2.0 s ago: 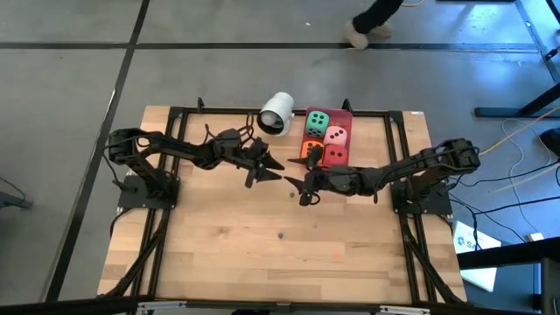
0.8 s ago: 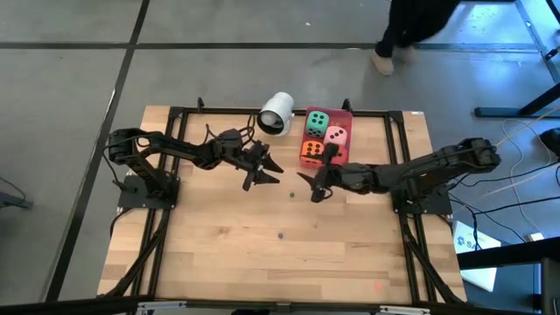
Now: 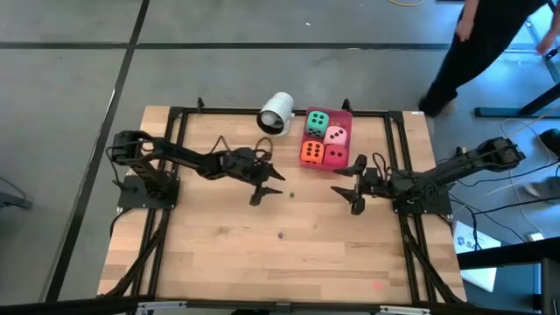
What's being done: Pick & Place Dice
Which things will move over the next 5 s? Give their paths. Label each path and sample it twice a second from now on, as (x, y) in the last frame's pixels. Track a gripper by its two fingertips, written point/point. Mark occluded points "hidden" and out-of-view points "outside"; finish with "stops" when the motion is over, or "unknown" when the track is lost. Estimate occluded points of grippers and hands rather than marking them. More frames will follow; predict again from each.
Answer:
small green die: (291, 195) (291, 195) (291, 195) (291, 195) (291, 195) (291, 195) (291, 195) (292, 183) (289, 167) stops
robot's left gripper: (284, 180)/(282, 192) (296, 185)/(293, 196) (296, 191)/(293, 202) (293, 190)/(291, 200) (293, 191)/(291, 199) (293, 193)/(292, 197) (293, 193)/(293, 195) (294, 184)/(294, 186) (289, 164)/(289, 166) stops
robot's right gripper: (331, 187)/(333, 171) (331, 191)/(332, 175) (330, 191)/(331, 176) (330, 191)/(331, 176) (330, 191)/(331, 176) (330, 191)/(331, 176) (330, 192)/(331, 176) (331, 193)/(331, 177) (325, 180)/(326, 167) (301, 177)/(301, 166) (287, 172)/(286, 162)

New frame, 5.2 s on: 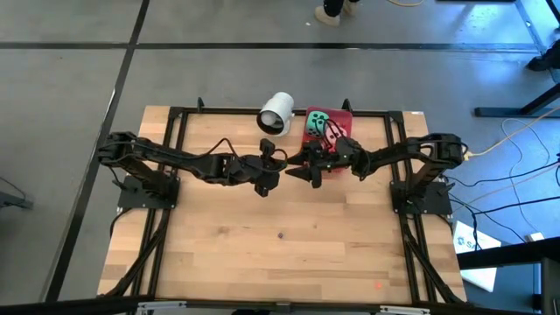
small green die: (286, 165) (286, 165) (286, 165) (286, 166) (286, 167) (288, 165) (296, 157) hidden hidden hidden hidden
robot's left gripper: (285, 162)/(285, 164) (285, 161)/(285, 163) (285, 161)/(285, 163) (285, 161)/(285, 163) (286, 163)/(284, 171) (276, 155)/(275, 166) (271, 161)/(269, 171) (267, 155)/(265, 165) (266, 154)/(263, 162) (265, 158)/(262, 167) (264, 160)/(261, 168)
robot's right gripper: (285, 171)/(283, 162) (285, 170)/(283, 163) (284, 168)/(284, 164) (284, 168)/(284, 166) (285, 169)/(284, 167) (287, 170)/(286, 168) (306, 149)/(307, 146) (333, 132)/(335, 130) (340, 113)/(342, 110) (336, 114)/(338, 112) (337, 120)/(338, 118)

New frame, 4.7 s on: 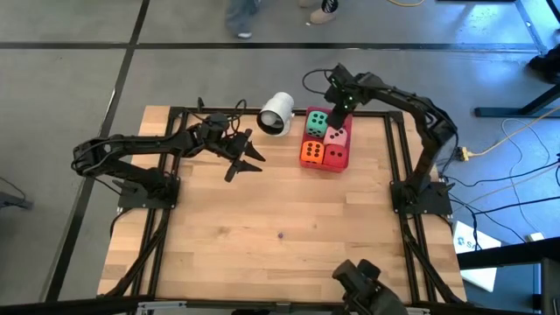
robot's left gripper: (264, 159)/(261, 168) (264, 160)/(261, 168) (264, 160)/(261, 168) (264, 160)/(261, 168) (263, 160)/(261, 169) (261, 164)/(258, 171) (261, 167)/(259, 174) (270, 190)/(266, 198) (269, 213)/(266, 223) (277, 233)/(274, 242) (282, 233)/(279, 241)
robot's right gripper: (336, 115)/(338, 113) (337, 123)/(338, 121) (337, 125)/(338, 122) (337, 125)/(343, 116) (336, 119)/(341, 111) (326, 123)/(326, 117) (333, 172)/(329, 165) (317, 187)/(316, 180) (309, 208)/(307, 200) (309, 216)/(308, 208) (309, 217)/(309, 209)

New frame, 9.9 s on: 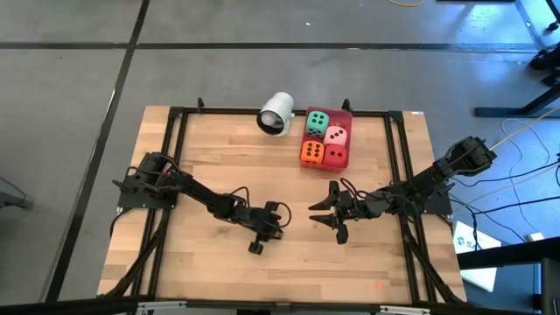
small blue die: (280, 235) (280, 235) (280, 235) (280, 235) (283, 223) (273, 192) (270, 184) (267, 175) stops
robot's left gripper: (282, 234)/(280, 239) (283, 234)/(280, 241) (282, 234)/(280, 239) (282, 235)/(281, 237) (284, 223)/(283, 225) (275, 192)/(274, 194) (268, 174)/(267, 176) (268, 169)/(268, 172) stops
robot's right gripper: (309, 217)/(308, 209) (309, 217)/(308, 209) (309, 217)/(309, 209) (309, 217)/(309, 209) (309, 217)/(309, 209) (305, 199)/(306, 192) (295, 185)/(296, 179) (273, 184)/(272, 180) (269, 179)/(268, 175) (268, 176)/(268, 172) (265, 174)/(265, 170)

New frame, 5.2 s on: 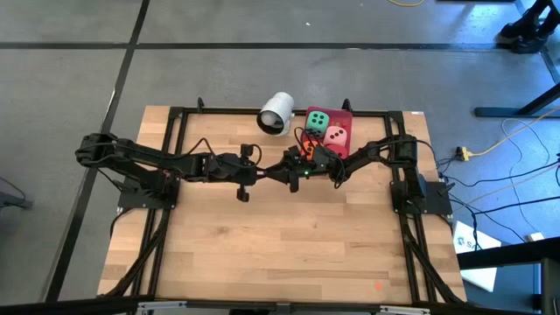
small blue die: (264, 173) (264, 173) (263, 173) (263, 174) (263, 174) (263, 174) (267, 170) (272, 164) (277, 159) hidden hidden
robot's left gripper: (267, 170)/(267, 172) (267, 170)/(267, 172) (267, 170)/(267, 172) (267, 170)/(267, 172) (267, 170)/(266, 172) (267, 170)/(267, 176) (265, 164)/(265, 174) (255, 161)/(256, 171) (250, 158)/(250, 168) (241, 155)/(241, 164) (235, 155)/(234, 164)
robot's right gripper: (265, 174)/(265, 170) (265, 175)/(265, 171) (263, 176)/(262, 172) (263, 176)/(262, 172) (263, 176)/(263, 173) (263, 177)/(263, 175) (264, 178)/(263, 176) (266, 175)/(265, 173) (281, 155)/(281, 152) (319, 140)/(320, 137) (337, 148)/(338, 145)

